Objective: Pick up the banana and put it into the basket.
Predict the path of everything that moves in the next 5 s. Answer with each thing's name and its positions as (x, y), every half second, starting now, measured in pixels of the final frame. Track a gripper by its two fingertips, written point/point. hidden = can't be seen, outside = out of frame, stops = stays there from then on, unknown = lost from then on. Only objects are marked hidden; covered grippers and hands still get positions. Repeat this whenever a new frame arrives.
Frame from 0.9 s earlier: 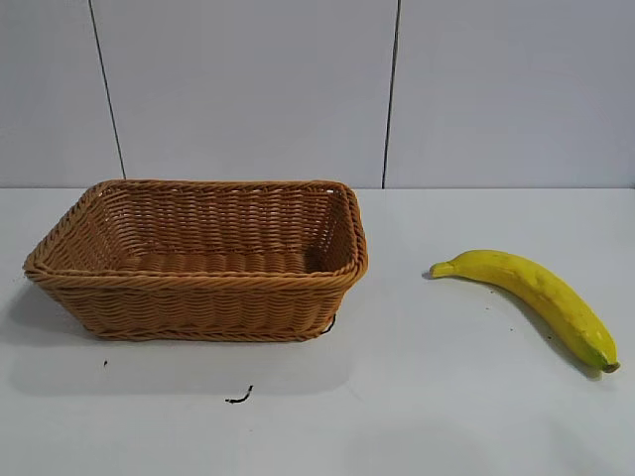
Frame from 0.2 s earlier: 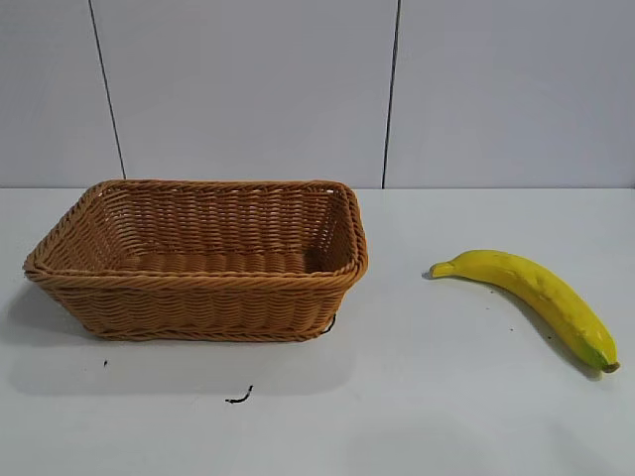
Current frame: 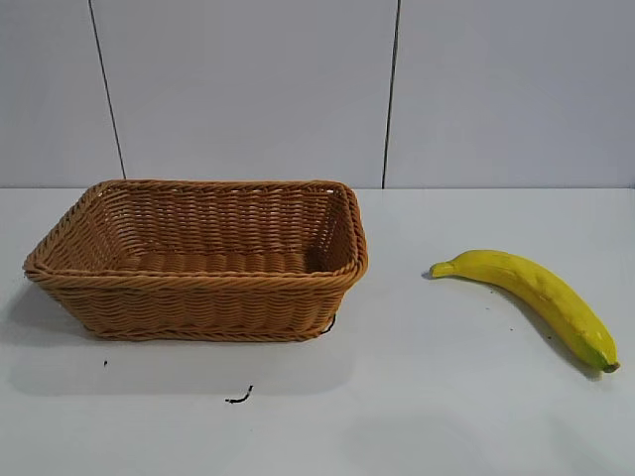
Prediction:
yellow banana: (538, 292) (538, 292) (538, 292) (538, 292) (538, 292) (538, 292) (538, 292) (540, 292) (545, 229) (538, 129) (414, 74)
black robot gripper: outside outside outside (570, 201)/(626, 186) (512, 267)/(596, 251) (502, 299)/(580, 280) (507, 305)/(568, 290) (525, 305)/(565, 289) (534, 242)/(573, 226) (529, 143)/(568, 127) (406, 90)/(440, 71)

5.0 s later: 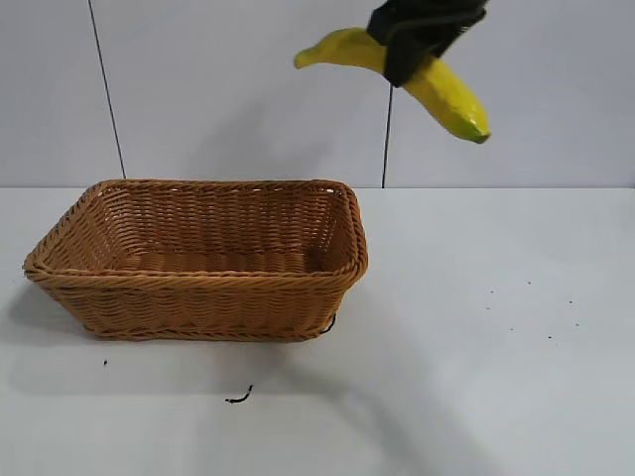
yellow banana: (403, 70) (304, 126) (205, 181) (213, 221) (221, 260) stops
black robot gripper: (395, 86)/(429, 66) (298, 145)/(328, 127) (200, 203)/(227, 188) (198, 215)/(225, 200) (195, 226)/(222, 211) (303, 211)/(352, 199) (412, 195)/(482, 186) (520, 180)/(612, 174) outside outside outside

